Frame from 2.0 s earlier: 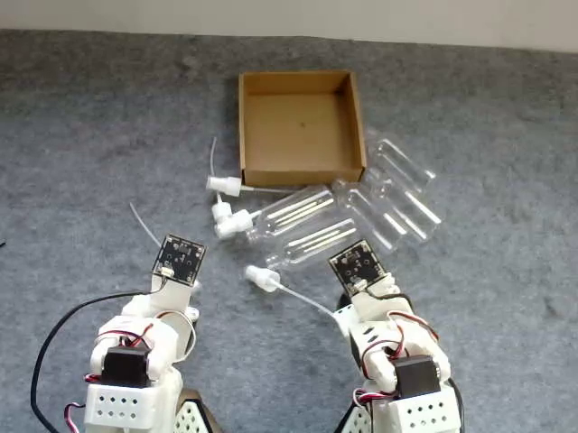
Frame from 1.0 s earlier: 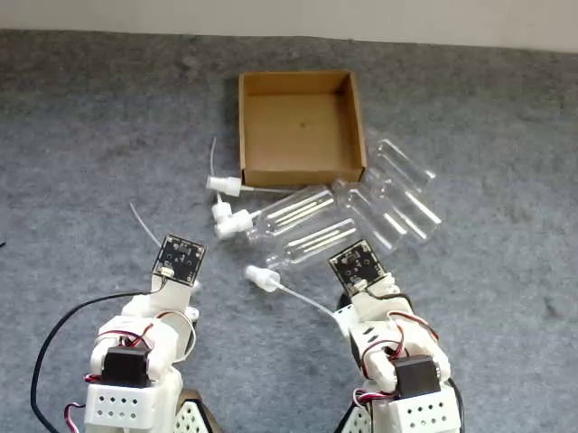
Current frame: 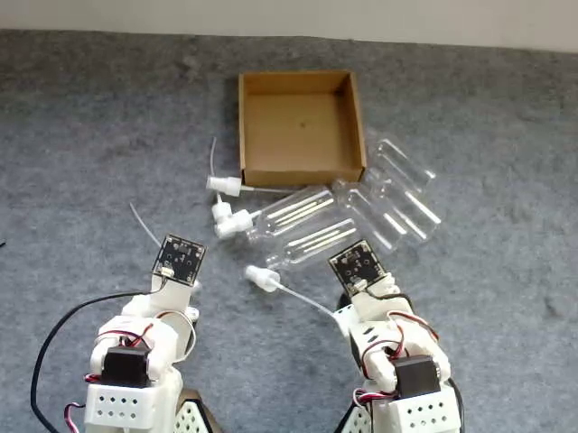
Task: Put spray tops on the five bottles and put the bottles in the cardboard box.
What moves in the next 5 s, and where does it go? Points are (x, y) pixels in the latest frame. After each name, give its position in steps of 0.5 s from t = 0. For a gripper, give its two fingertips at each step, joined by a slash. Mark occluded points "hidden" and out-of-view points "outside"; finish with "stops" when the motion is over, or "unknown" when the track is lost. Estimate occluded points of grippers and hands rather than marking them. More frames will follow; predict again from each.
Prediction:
clear plastic bottle: (401, 162) (401, 162) (401, 162) (401, 162) (401, 162) (401, 162) (401, 162) (401, 162) (401, 162) hidden (547, 247)
white spray top with tube: (283, 288) (283, 288) (283, 288) (283, 288) (283, 288) (285, 298) stops
left gripper: (164, 305)/(177, 308) (164, 305)/(177, 308) (164, 305)/(177, 308) (158, 299)/(171, 302) (146, 289)/(159, 291) (134, 279)/(146, 282) (132, 279)/(145, 281) (133, 280)/(145, 282) stops
right gripper: (349, 292)/(359, 287) (349, 292)/(359, 287) (349, 292)/(359, 287) (349, 292)/(360, 287) (349, 292)/(360, 287) (373, 279)/(386, 275) (381, 230)/(404, 216) (385, 180)/(418, 158) (389, 173)/(420, 153) (412, 181)/(442, 164) (486, 221)/(515, 208)

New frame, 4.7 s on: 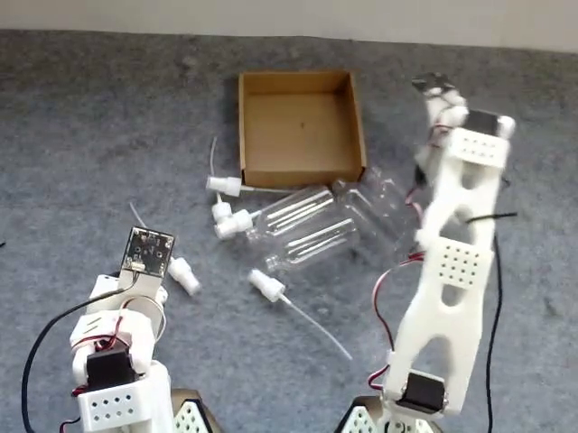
right gripper: (431, 187)/(461, 172) (535, 251)/(562, 239) (483, 297)/(513, 288) (467, 296)/(497, 285) (458, 285)/(488, 276) (454, 281)/(484, 274) (453, 281)/(484, 274) (470, 265)/(503, 263) (490, 249)/(524, 249) (473, 262)/(506, 260) (456, 275)/(488, 270)

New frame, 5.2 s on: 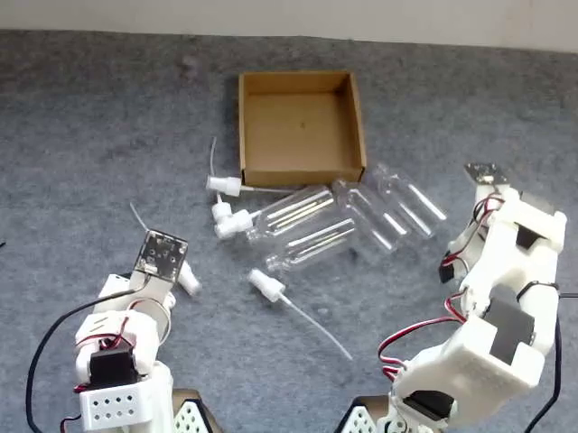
white spray top with tube: (172, 258) (172, 258) (172, 258) (172, 258) (172, 258) (172, 258) (172, 258) hidden (169, 139) (154, 158) (150, 178)
left gripper: (142, 280)/(154, 284) (151, 268)/(163, 283) (160, 256)/(173, 281) (169, 246)/(180, 281) (173, 249)/(176, 288) (178, 260)/(178, 287) (176, 258)/(178, 270) (156, 185)/(171, 194) (139, 90)/(174, 90) (108, 123)/(144, 117) (97, 151)/(129, 142)
right gripper: (450, 281)/(481, 274) (432, 284)/(464, 274) (414, 288)/(446, 274) (400, 290)/(432, 274) (400, 291)/(432, 275) (399, 295)/(430, 279) (396, 298)/(427, 281) (371, 288)/(403, 271) (280, 265)/(310, 244) (227, 272)/(258, 243) (215, 282)/(248, 250)

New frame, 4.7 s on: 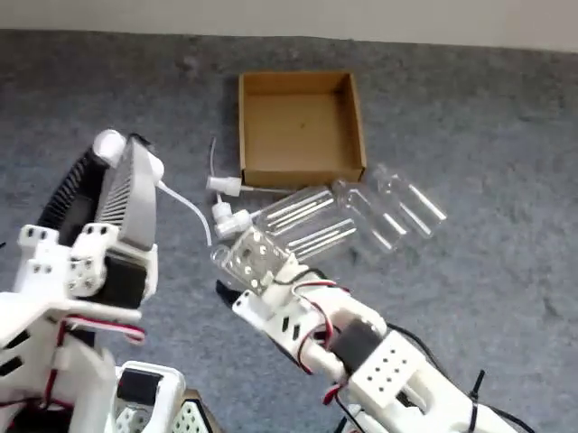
clear plastic bottle: (250, 277) (248, 278) (249, 275) (255, 270) (263, 266) (266, 262) (261, 258) (258, 255) (259, 255) (262, 255) (257, 257)
white spray top with tube: (152, 171) (149, 182) (170, 197) (213, 215) (235, 228) (247, 234) (242, 229) stops
left gripper: (99, 144)/(135, 136) (96, 155)/(126, 146) (124, 168)/(152, 160) (179, 183)/(209, 180) (206, 197)/(235, 198) (205, 200)/(236, 200) (164, 187)/(201, 180) (134, 170)/(171, 162) (190, 177)/(225, 179) (196, 179)/(233, 182) (179, 178)/(217, 178)
right gripper: (217, 282)/(249, 250) (213, 282)/(246, 250) (214, 279)/(247, 247) (223, 274)/(256, 243) (235, 272)/(268, 243) (239, 268)/(273, 240) (231, 258)/(268, 233) stops

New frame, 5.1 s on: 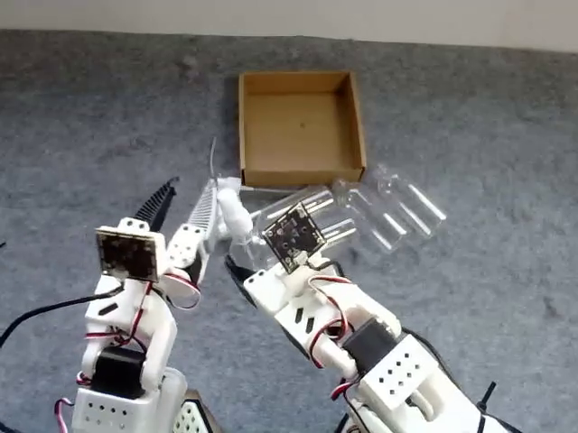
clear plastic bottle: (256, 258) (272, 242) (258, 158) (252, 170) (265, 182) (281, 187) (276, 126) (283, 84) (293, 93) (301, 128) (307, 159)
white spray top with tube: (242, 228) (256, 212) (247, 121) (238, 133) (254, 148) (277, 156) (272, 95) (280, 54) (292, 65) (300, 104) (312, 138)
white spray top with tube: (240, 188) (240, 188) (240, 188) (240, 188) (240, 188) (240, 188) (240, 188) (240, 188) (240, 188) (240, 188) (243, 199)
left gripper: (176, 178)/(214, 178) (179, 180)/(215, 180) (199, 216)/(244, 224) (217, 217)/(265, 240) (221, 213)/(268, 246) (219, 206)/(266, 229) (199, 199)/(247, 214) (191, 196)/(239, 208) stops
right gripper: (226, 256)/(266, 234) (241, 242)/(281, 221) (227, 159)/(271, 139) (223, 171)/(267, 151) (231, 179)/(278, 160) (247, 185)/(296, 168) (248, 120)/(290, 107) (258, 73)/(298, 63) (269, 82)/(309, 75) (276, 122)/(315, 115) (284, 149)/(323, 143)

